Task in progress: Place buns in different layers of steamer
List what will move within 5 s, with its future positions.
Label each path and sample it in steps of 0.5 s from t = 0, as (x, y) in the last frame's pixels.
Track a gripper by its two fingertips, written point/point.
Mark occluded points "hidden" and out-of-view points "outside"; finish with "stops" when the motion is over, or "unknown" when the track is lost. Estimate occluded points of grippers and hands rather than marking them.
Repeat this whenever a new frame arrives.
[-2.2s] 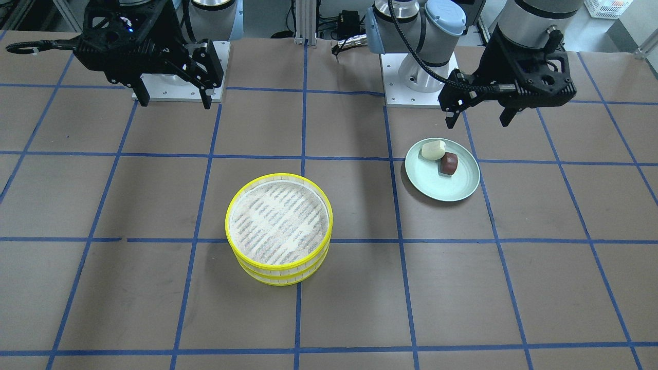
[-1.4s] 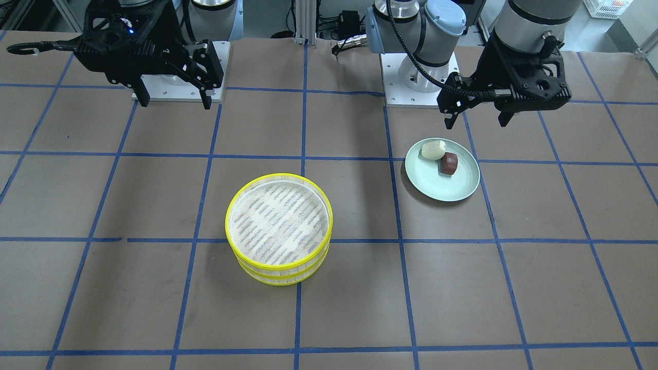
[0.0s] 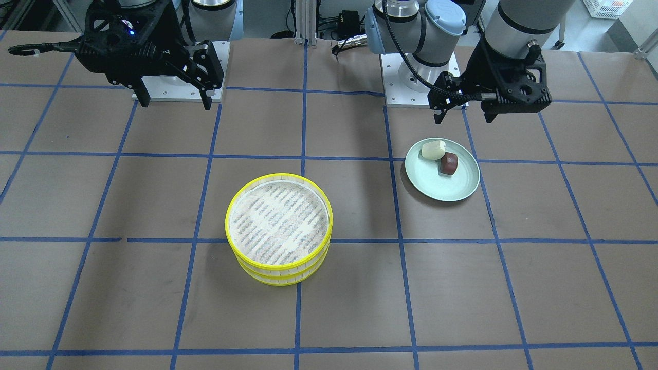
robot's left gripper: (485, 119)/(438, 121) (478, 126)/(437, 129) (468, 128)/(432, 132) (463, 130)/(428, 133) (460, 130)/(426, 134) (455, 134)/(422, 137) (457, 143)/(425, 147) (455, 154)/(425, 159) (454, 155)/(425, 159) (454, 150)/(427, 154) (453, 149)/(427, 153)
robot's right gripper: (207, 108)/(150, 105) (207, 108)/(150, 105) (207, 108)/(151, 105) (207, 108)/(151, 105) (207, 108)/(151, 105) (209, 110)/(153, 108) (214, 125)/(159, 123) stops

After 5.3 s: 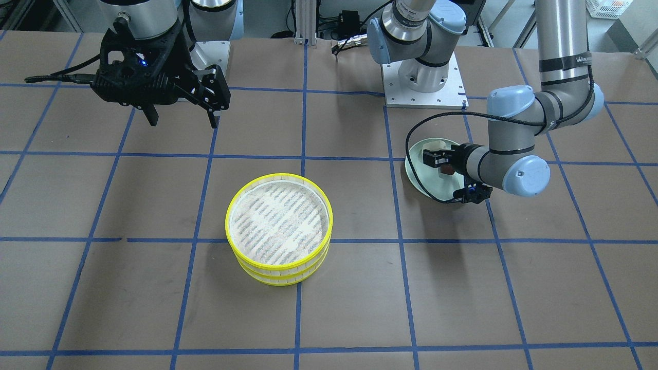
white bun: (433, 150) (431, 151) (430, 152) (433, 154) (438, 155) (446, 155) (449, 156) (450, 156) (417, 170) (375, 187) (339, 205)
yellow-rimmed steamer layer: (279, 223) (279, 223) (279, 223) (279, 223) (279, 223) (279, 223) (273, 219) (266, 213) (234, 209) (195, 207) (168, 205)
robot's left gripper: (451, 148)/(425, 153) (449, 146)/(426, 150) (438, 148)/(435, 149) (436, 151)/(434, 151) (447, 151)/(445, 151) (456, 149)/(455, 149) (459, 148)/(458, 148) (459, 146)/(457, 146) (432, 159)/(430, 159) (386, 174)/(384, 174) (337, 201)/(336, 200)
robot's right gripper: (214, 126)/(159, 123) (214, 126)/(159, 124) (223, 161)/(171, 159) (240, 214)/(195, 212) (243, 224)/(203, 223) (238, 226)/(217, 226) (229, 225)/(225, 225) (214, 209)/(210, 209) (155, 201)/(150, 202) (112, 206)/(107, 207) (109, 207)/(105, 207)

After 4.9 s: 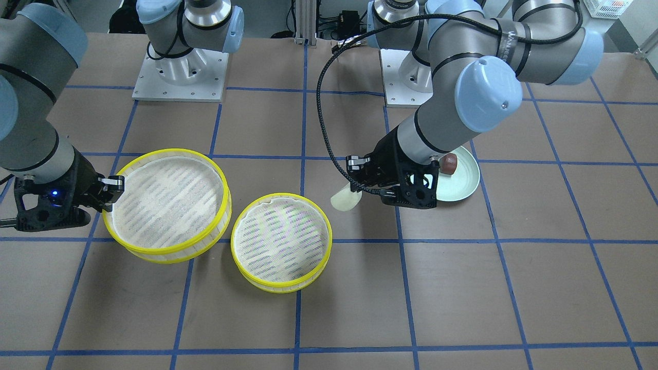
white bun: (345, 199) (322, 218) (298, 236) (290, 248) (297, 256) (300, 259) hidden hidden hidden hidden hidden
yellow-rimmed steamer layer: (168, 205) (168, 205) (169, 205) (181, 207) (202, 210) (248, 217) (262, 222) (277, 227) (283, 229) stops
robot's left gripper: (348, 192)/(346, 192) (313, 216)/(312, 215) (296, 230)/(295, 229) (296, 244)/(284, 241) (345, 227)/(305, 224) (408, 195)/(366, 195) (460, 170)/(419, 168) (479, 149)/(445, 147) (477, 148)/(444, 147) (470, 155)/(438, 154) (470, 159)/(439, 158)
robot's right gripper: (109, 207)/(105, 207) (110, 207)/(105, 207) (111, 207)/(106, 207) (112, 207)/(107, 207) (131, 206)/(127, 206) (193, 208)/(189, 208) (229, 218)/(225, 217) (231, 220)/(227, 220) stops

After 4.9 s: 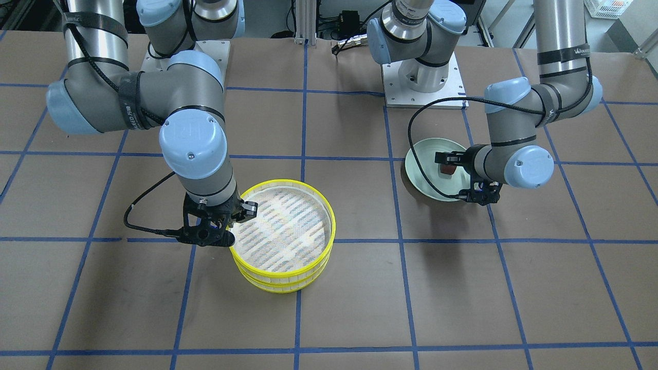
brown bun: (448, 163) (448, 163) (447, 168) (445, 175) (438, 182) (394, 188) (351, 194) (324, 202) (307, 211) (290, 221) (286, 220)
robot's left gripper: (471, 157)/(440, 156) (465, 163)/(435, 162) (460, 163)/(436, 162) (451, 166)/(446, 165) (447, 177)/(443, 177) (409, 182)/(406, 182) (356, 190)/(353, 190) (323, 198)/(320, 198) (311, 205)/(307, 205) (312, 203)/(295, 203) (344, 200)/(306, 202)
robot's right gripper: (231, 222)/(227, 222) (237, 224)/(222, 223) (246, 220)/(205, 217) (236, 145)/(186, 143) (225, 94)/(173, 91) (219, 93)/(164, 90) (214, 94)/(158, 92) stops

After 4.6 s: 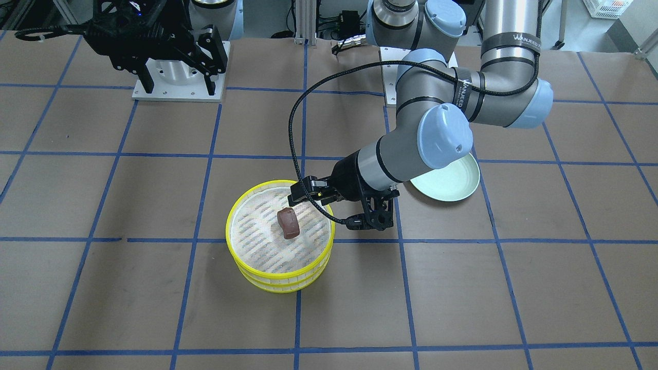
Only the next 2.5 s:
robot's left gripper: (316, 202)/(293, 203) (353, 200)/(315, 202) (431, 181)/(386, 183) (480, 125)/(430, 127) (470, 98)/(420, 96) (499, 103)/(450, 106)

